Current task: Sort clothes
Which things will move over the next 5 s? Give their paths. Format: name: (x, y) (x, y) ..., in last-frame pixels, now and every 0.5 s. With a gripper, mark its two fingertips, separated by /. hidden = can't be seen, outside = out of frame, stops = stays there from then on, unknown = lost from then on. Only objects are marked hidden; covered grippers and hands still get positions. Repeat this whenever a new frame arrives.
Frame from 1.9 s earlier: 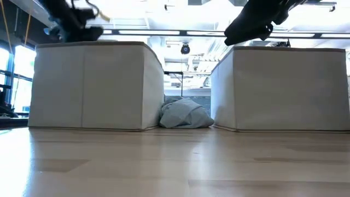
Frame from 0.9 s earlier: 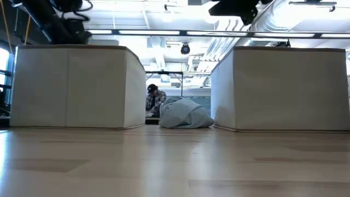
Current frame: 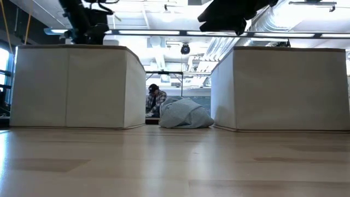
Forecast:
grey cloth garment: (185, 113) (185, 113) (185, 113) (185, 113) (185, 113) (185, 114) (184, 115) (183, 115) (182, 115) (201, 93) (217, 51)
beige fabric bin: (78, 87) (78, 87) (78, 87) (78, 87) (78, 87) (78, 87) (80, 86) (82, 85) (87, 82) stops
robot's left gripper: (92, 51)/(101, 52) (101, 54)/(103, 54) (97, 96)/(97, 96) (109, 38)/(113, 35) (103, 49)/(110, 46) (104, 53)/(110, 50) (105, 53)/(110, 49) (103, 54)/(108, 51) (102, 54)/(108, 51) (101, 54)/(107, 52) (97, 55)/(104, 54)
robot's right gripper: (199, 21)/(201, 30) (206, 33)/(207, 40) (205, 35)/(206, 42) (176, 12)/(178, 15) (167, 75)/(170, 72) (179, 121)/(182, 116) (183, 123)/(184, 122) (187, 125)/(187, 125) (190, 124)/(189, 124) (194, 76)/(192, 77) (212, 33)/(211, 34)

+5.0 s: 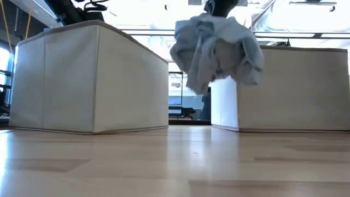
grey cloth garment: (217, 51) (246, 15) (284, 41) hidden hidden hidden hidden hidden hidden hidden hidden
beige fabric bin: (89, 80) (89, 80) (89, 80) (89, 80) (89, 80) (82, 86) stops
robot's left gripper: (97, 55)/(104, 54) (105, 49)/(111, 47) (113, 42)/(119, 38) (117, 49)/(122, 46) (119, 88)/(124, 88) (115, 86)/(122, 86) (120, 35)/(124, 30) outside outside (96, 10)/(96, 9) (92, 40)/(92, 40)
robot's right gripper: (212, 33)/(211, 34) outside (268, 32)/(269, 32) (255, 83)/(256, 83) (259, 116)/(260, 116) (253, 91)/(258, 91) (257, 27)/(259, 35) outside/(283, 9) outside outside/(284, 16) outside/(284, 14)

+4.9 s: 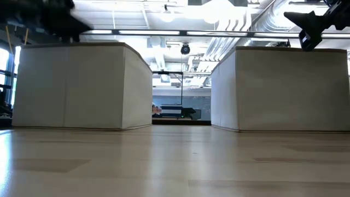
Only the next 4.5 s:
robot's left gripper: (94, 24)/(94, 24) (106, 62)/(106, 62) outside (75, 12)/(75, 12) (92, 25)/(92, 25) (87, 47)/(87, 47) (89, 56)/(89, 56) (84, 24)/(84, 24) (82, 23)/(82, 23) (82, 23)/(82, 23)
robot's right gripper: outside/(284, 13) outside/(282, 17) (303, 11)/(287, 31) (307, 22)/(306, 23) (299, 34)/(299, 34) (291, 44)/(291, 44) (282, 55)/(282, 55) (282, 40)/(282, 40) (273, 54)/(273, 54) (272, 50)/(272, 50)

